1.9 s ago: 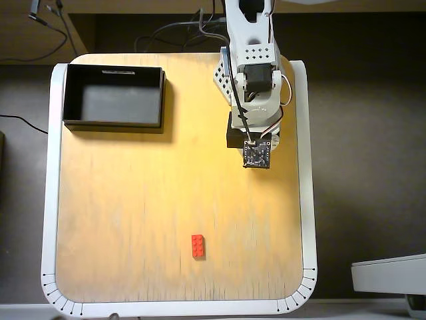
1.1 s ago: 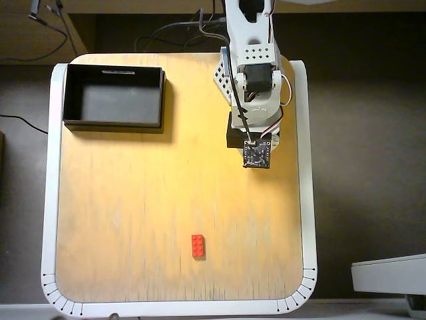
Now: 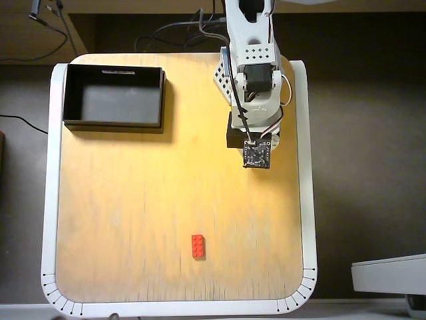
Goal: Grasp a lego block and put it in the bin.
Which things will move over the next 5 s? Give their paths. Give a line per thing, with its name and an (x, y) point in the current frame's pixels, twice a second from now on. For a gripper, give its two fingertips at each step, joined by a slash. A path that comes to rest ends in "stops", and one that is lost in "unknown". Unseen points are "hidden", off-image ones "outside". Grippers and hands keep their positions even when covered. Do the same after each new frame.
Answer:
gripper: (291, 222)/(291, 222) (291, 222)/(291, 222) (288, 223)/(288, 223) (258, 253)/(258, 253) (210, 295)/(210, 295) outside outside outside outside outside outside

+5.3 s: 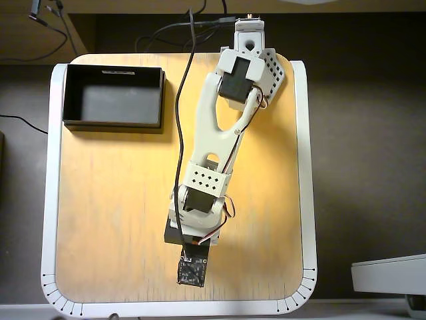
red lego block: hidden hidden (115, 163) (90, 91) (97, 79) (110, 93) (119, 101) (120, 105) stops
gripper: outside outside (42, 217)/(43, 216) outside outside outside (3, 116)/(8, 116) outside/(9, 102) (14, 126)/(17, 126) (183, 158)/(183, 158) (291, 197)/(291, 197)

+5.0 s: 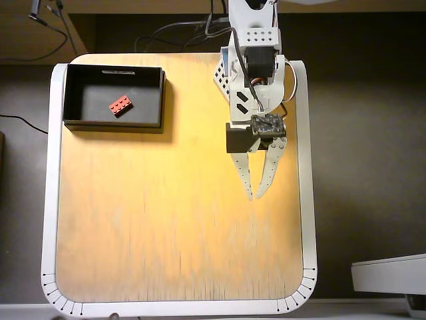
gripper: (291, 197)/(291, 197) (290, 216)/(290, 216) (286, 222)/(286, 222) stops

